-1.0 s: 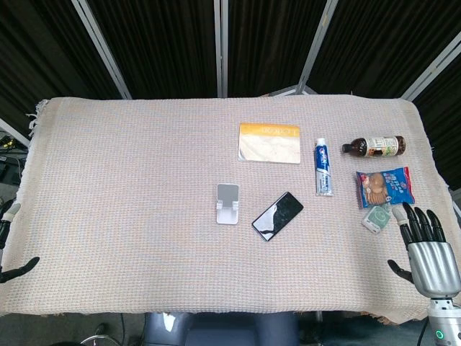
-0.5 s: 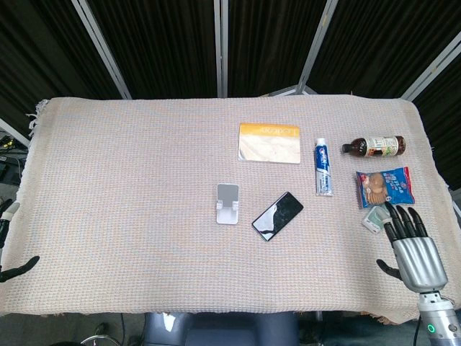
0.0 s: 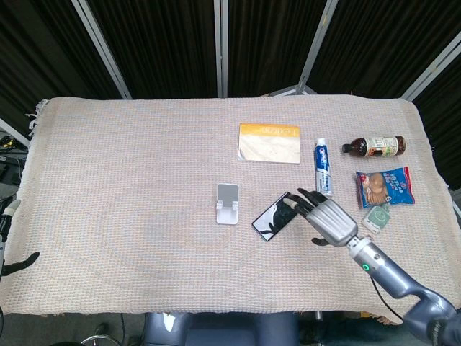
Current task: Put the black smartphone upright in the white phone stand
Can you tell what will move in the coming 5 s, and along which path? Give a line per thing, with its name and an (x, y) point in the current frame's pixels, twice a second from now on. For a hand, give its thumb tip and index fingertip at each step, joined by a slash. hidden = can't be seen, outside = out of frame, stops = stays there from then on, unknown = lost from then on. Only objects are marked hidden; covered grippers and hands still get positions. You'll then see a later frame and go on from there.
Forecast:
black smartphone: (277, 216) (277, 216) (277, 216) (278, 213) (276, 195) (253, 181) (230, 184) stops
right robot hand: (313, 240)/(284, 200) (285, 231)/(251, 200) (285, 231)/(254, 209) (284, 226)/(257, 208) (283, 208)/(260, 193) (266, 191)/(236, 181) (243, 187)/(215, 184) (244, 188)/(215, 186) (243, 189)/(210, 191) (243, 189)/(199, 199) (285, 189)/(241, 178)

